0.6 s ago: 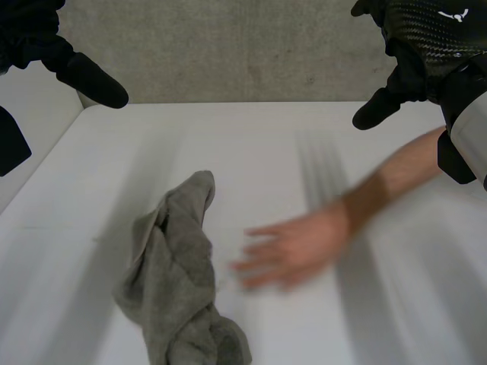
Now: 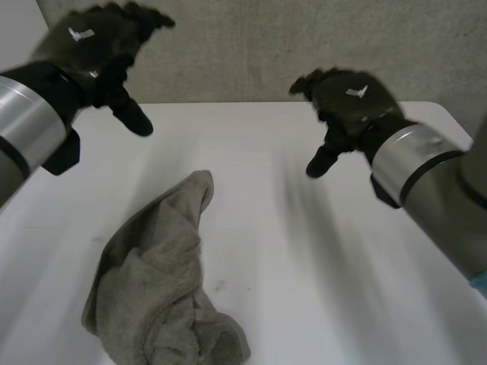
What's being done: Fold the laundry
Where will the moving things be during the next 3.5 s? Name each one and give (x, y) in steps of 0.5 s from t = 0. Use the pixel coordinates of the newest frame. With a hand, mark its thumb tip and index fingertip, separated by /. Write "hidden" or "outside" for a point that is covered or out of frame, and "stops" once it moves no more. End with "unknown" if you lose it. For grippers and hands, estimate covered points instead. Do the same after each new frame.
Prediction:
gray towel: (161, 290) (166, 281) (184, 273) (220, 268) (257, 263) (278, 253) (254, 182) (218, 90)
left robot hand: (148, 132)/(174, 24) (96, 196)/(115, 104) (88, 234)/(106, 155) (145, 234)/(169, 162) (202, 234)/(232, 169) (241, 220)/(267, 178) (230, 185)/(246, 170) (204, 164)/(221, 147)
right robot hand: (310, 174)/(290, 92) (225, 211)/(210, 170) (196, 237)/(184, 215) (254, 247)/(241, 211) (311, 257)/(298, 206) (344, 234)/(332, 189) (330, 166)/(317, 140) (311, 128)/(297, 100)

